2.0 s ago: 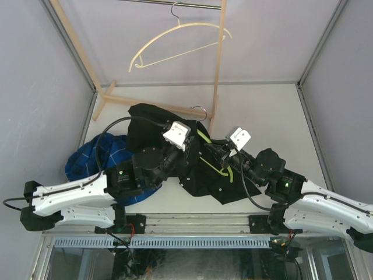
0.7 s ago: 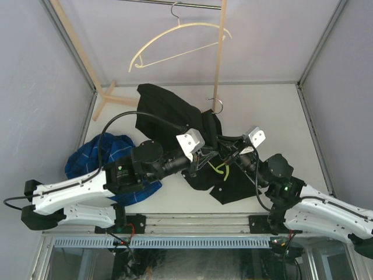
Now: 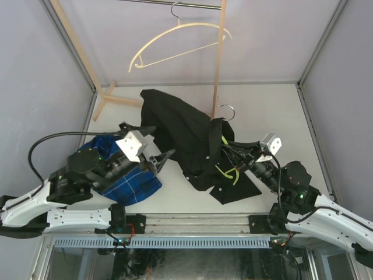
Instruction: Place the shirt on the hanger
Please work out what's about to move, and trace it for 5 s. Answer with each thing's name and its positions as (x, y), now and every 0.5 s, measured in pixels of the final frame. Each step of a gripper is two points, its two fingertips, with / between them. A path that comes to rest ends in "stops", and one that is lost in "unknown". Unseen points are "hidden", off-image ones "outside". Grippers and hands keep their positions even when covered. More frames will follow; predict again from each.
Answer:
black button-up shirt: (197, 146) (194, 163) (194, 167) (191, 169) (189, 170) (188, 170) (188, 170) (187, 171) (187, 172) (186, 172) (183, 173)
green hanger: (198, 131) (195, 153) (192, 161) (190, 165) (190, 168) (190, 169) (188, 169) (188, 170) (188, 171) (187, 172) (178, 171)
robot's left gripper: (158, 129)/(175, 149) (139, 122)/(155, 144) (165, 140)/(171, 161) (176, 159)/(176, 161) (176, 163)/(176, 164) (177, 167)/(177, 168) (186, 164)/(186, 179) (174, 157)/(177, 177) (170, 158)/(175, 182) (183, 173)/(183, 176) (185, 175)/(185, 177)
robot's right gripper: (222, 142)/(224, 141) (218, 159)/(219, 158) (215, 167)/(215, 165) (213, 171)/(213, 169) (213, 172)/(213, 170) (213, 174)/(213, 172) (212, 174)/(212, 172) (211, 174)/(211, 172) (213, 175)/(213, 173) (211, 178)/(211, 176) (209, 178)/(209, 176)

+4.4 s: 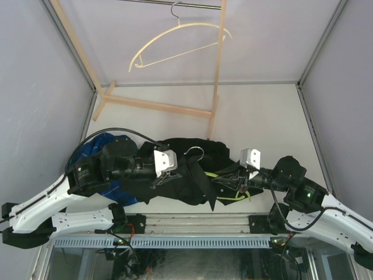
black button-up shirt: (186, 172) (183, 173) (180, 174) (177, 175) (176, 174) stops
green hanger: (188, 172) (179, 171) (170, 171) (162, 167) (156, 159) (158, 155) (159, 153) (158, 154) (160, 156) (158, 155) (156, 156)
robot's left gripper: (183, 172)/(183, 176) (186, 176)/(186, 178) (172, 169)/(173, 171) (155, 165)/(156, 167) (150, 156)/(151, 158) (152, 152)/(153, 154) (153, 149)/(154, 151) (150, 150)/(151, 152) (152, 153)/(153, 155) (152, 153)/(153, 155) (149, 151)/(150, 153)
robot's right gripper: (211, 177)/(211, 175) (208, 178)/(209, 176) (223, 171)/(228, 159) (232, 162)/(242, 154) (217, 169)/(225, 164) (199, 172)/(205, 169) (193, 169)/(196, 168) (205, 159)/(206, 159) (221, 145)/(222, 144) (226, 154)/(234, 150) (236, 176)/(243, 166)

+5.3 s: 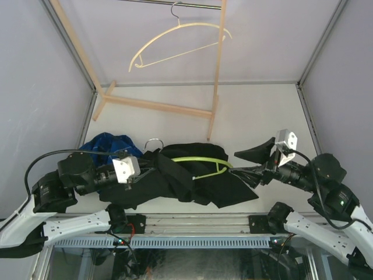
black button-up shirt: (176, 177) (178, 177) (181, 177) (185, 170) (191, 155) (192, 150) (190, 150) (190, 149) (189, 145) (188, 141) (191, 143)
green hanger: (162, 167) (165, 173) (169, 175) (180, 160) (195, 138) (193, 132) (191, 133) (191, 133) (188, 131) (187, 125) (193, 129)
robot's left gripper: (158, 164)/(158, 166) (165, 171)/(166, 173) (166, 171)/(166, 174) (162, 143)/(172, 170) (150, 123)/(167, 136) (179, 130)/(194, 139) (190, 132)/(200, 139) (190, 130)/(190, 130) (193, 119)/(193, 119) (212, 137)/(212, 137) (198, 136)/(209, 155)
robot's right gripper: (229, 167)/(234, 153) (208, 173)/(209, 162) (200, 180)/(200, 175) (207, 170)/(208, 168) (218, 150)/(218, 150) (215, 149)/(216, 148) (212, 150)/(212, 149) (212, 152)/(213, 151) (208, 149)/(209, 149) (208, 144)/(209, 143) (212, 149)/(213, 148)

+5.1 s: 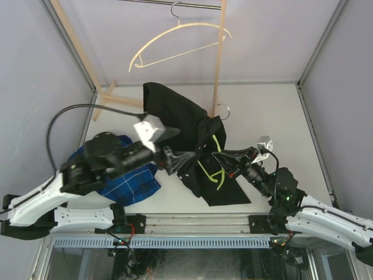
black button-up shirt: (192, 144) (192, 146) (189, 156) (185, 164) (183, 168) (182, 170) (182, 170) (182, 170) (182, 170) (181, 172) (177, 180)
green hanger: (195, 130) (194, 132) (190, 143) (183, 154) (179, 162) (177, 165) (177, 164) (178, 164) (179, 166) (177, 169) (170, 172)
robot's left gripper: (180, 132)/(194, 152) (149, 115)/(171, 125) (166, 121)/(181, 147) (173, 138)/(179, 166) (183, 151)/(184, 164) (185, 160)/(185, 166) (190, 159)/(191, 170) (187, 152)/(189, 177) (170, 146)/(175, 170) (185, 164)/(186, 170) (178, 168)/(178, 170)
robot's right gripper: (215, 150)/(216, 149) (217, 153)/(218, 152) (216, 161)/(217, 159) (213, 171)/(213, 169) (211, 176)/(212, 175) (208, 178)/(209, 177) (207, 177)/(207, 176) (209, 178)/(209, 176) (210, 180)/(210, 178) (208, 182)/(209, 180) (223, 172)/(227, 162)

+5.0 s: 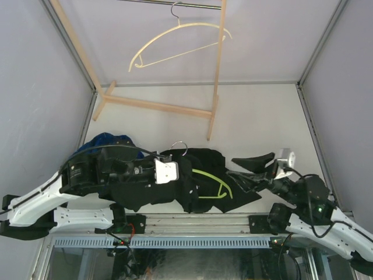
green hanger: (170, 172) (161, 174) (160, 179) (160, 181) (162, 180) (163, 180) (162, 178) (160, 176) (157, 174) stops
robot's left gripper: (176, 168)/(176, 169) (161, 165)/(161, 166) (162, 170)/(162, 171) (163, 172)/(163, 173) (162, 169)/(162, 170) (164, 170)/(164, 171) (166, 167)/(166, 168) (160, 164)/(160, 166) (154, 164)/(155, 165) stops
robot's right gripper: (227, 170)/(231, 159) (220, 169)/(228, 162) (206, 174)/(211, 168) (197, 179)/(201, 174) (197, 179)/(200, 174) (199, 179)/(202, 174) (193, 183)/(195, 179) (201, 173)/(202, 172) (211, 169)/(212, 168) (218, 166)/(218, 166) (218, 167)/(218, 166)

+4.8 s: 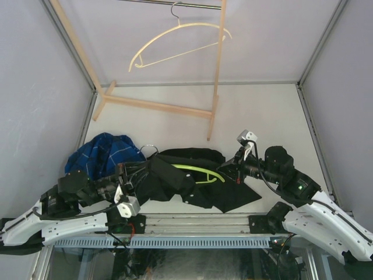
black button-up shirt: (176, 180) (176, 180) (175, 180) (175, 180) (175, 179) (178, 181) (182, 184) (185, 184) (185, 183) (185, 183) (186, 178)
green hanger: (156, 174) (153, 172) (152, 171) (149, 168) (148, 167) (155, 173) (165, 181) (169, 184) (169, 182) (170, 181) (179, 173)
robot's left gripper: (153, 163)/(154, 164) (149, 161)/(150, 162) (148, 160)/(148, 161) (145, 158)/(146, 159) (143, 156)/(143, 157) (157, 166)/(157, 167) (170, 172)/(170, 173) (175, 173)/(175, 174) (177, 173)/(177, 174) (178, 162)/(177, 174) (158, 148)/(169, 173)
robot's right gripper: (218, 167)/(218, 167) (219, 167)/(219, 167) (221, 166)/(221, 165) (218, 163)/(218, 163) (227, 160)/(233, 154) (224, 169)/(227, 160) (201, 181)/(201, 173) (193, 184)/(193, 180) (188, 184)/(188, 181) (186, 181)/(186, 179) (202, 167)/(203, 166)

